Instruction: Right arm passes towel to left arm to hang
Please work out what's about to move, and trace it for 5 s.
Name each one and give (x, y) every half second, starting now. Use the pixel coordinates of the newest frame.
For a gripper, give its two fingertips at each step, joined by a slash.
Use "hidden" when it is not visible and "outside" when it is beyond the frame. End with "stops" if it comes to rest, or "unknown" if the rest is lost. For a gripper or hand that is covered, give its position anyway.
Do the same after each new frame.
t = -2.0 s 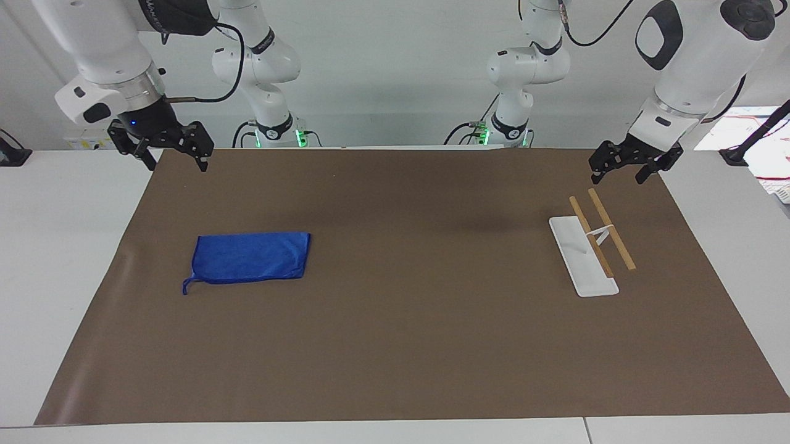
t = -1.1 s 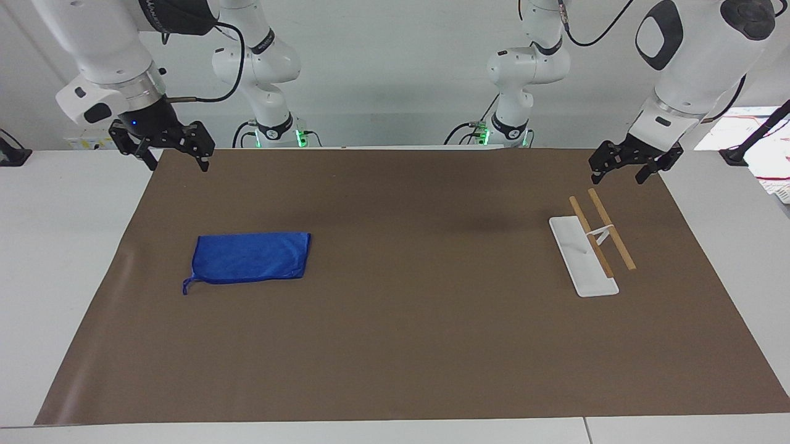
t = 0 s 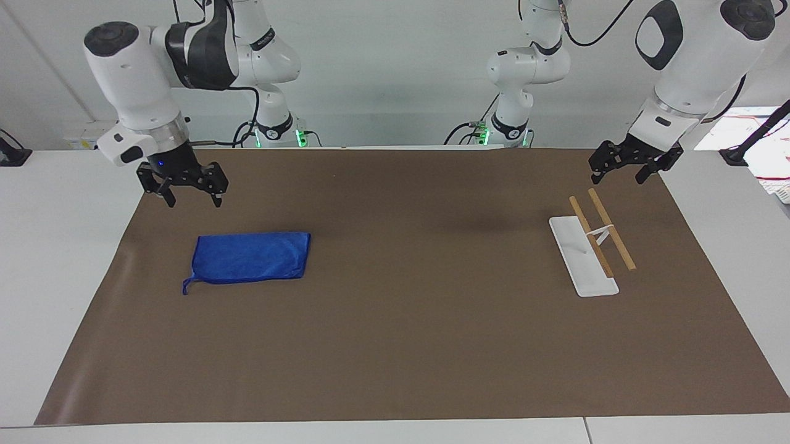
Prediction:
blue towel: (249, 257) (249, 257) (249, 257) (249, 257) (252, 257) (256, 256) (257, 247) (306, 218) (384, 191) (439, 180) (471, 174)
robot's left gripper: (597, 180)/(638, 180) (597, 180)/(638, 180) (597, 180)/(638, 180) (597, 180)/(638, 180) (597, 180)/(638, 180) (597, 180)/(638, 180) (597, 180)/(638, 180) (595, 180)/(636, 180) (562, 187)/(597, 185) (499, 196)/(526, 188) (490, 194)/(504, 173)
robot's right gripper: (178, 206)/(220, 206) (210, 245)/(246, 243) (205, 257)/(240, 252) (213, 260)/(247, 255) (222, 261)/(245, 258) (235, 256)/(237, 255) (233, 229)/(235, 228) (301, 204)/(302, 203) (382, 178)/(383, 177) (459, 162)/(460, 161) (470, 160)/(471, 159)

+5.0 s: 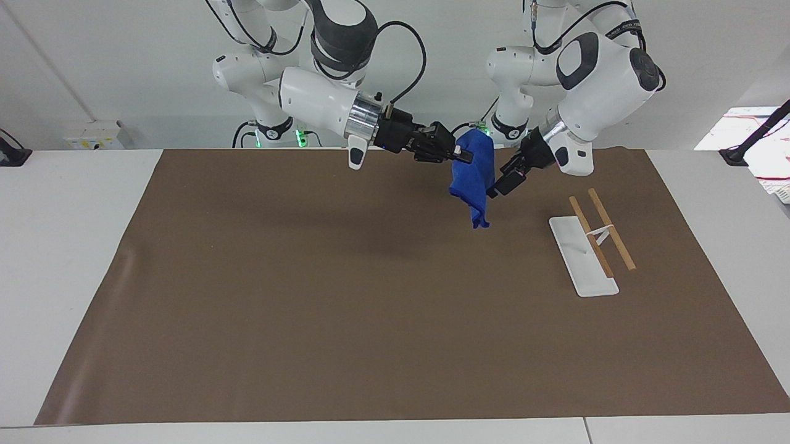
blue towel: (473, 174) (474, 174) (474, 174) (478, 175) (478, 176) (471, 192) (520, 220) (523, 228) (558, 227) (585, 233) (610, 235)
robot's left gripper: (491, 194)/(503, 172) (499, 205)/(494, 174) (498, 209)/(486, 177) (490, 202)/(487, 195) (491, 198)/(491, 198) (498, 199)/(498, 198) (527, 203)/(527, 203) (547, 208)/(547, 207) (575, 212)/(575, 212) (617, 221)/(617, 220) (659, 220)/(659, 219)
robot's right gripper: (470, 160)/(471, 159) (470, 159)/(471, 159) (470, 160)/(471, 160) (474, 158)/(475, 157) (473, 158)/(474, 158) (432, 189)/(444, 181) (319, 238)/(347, 231) (224, 229)/(263, 228) (168, 157)/(211, 161) (160, 151)/(202, 157) (165, 151)/(208, 157)

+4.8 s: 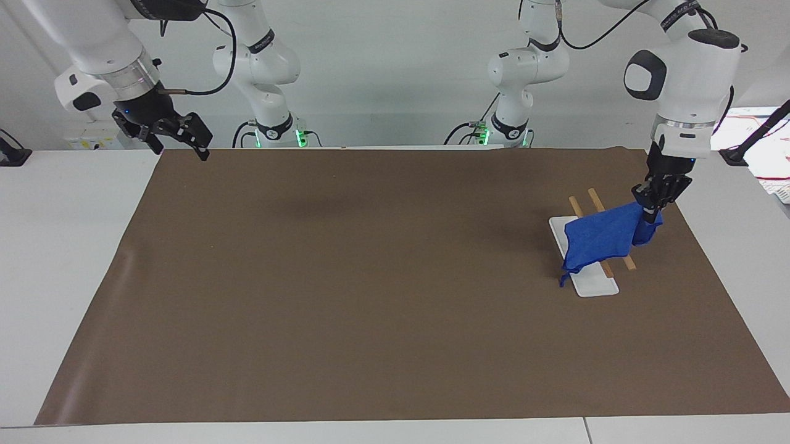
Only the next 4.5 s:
blue towel: (607, 236) (615, 234) (619, 233) (597, 246) stops
robot's left gripper: (651, 220)/(651, 220) (669, 219)/(670, 219) (678, 218)/(678, 218) (666, 219)/(683, 212) (660, 211)/(690, 199) (620, 198)/(655, 190) (584, 184)/(622, 180) stops

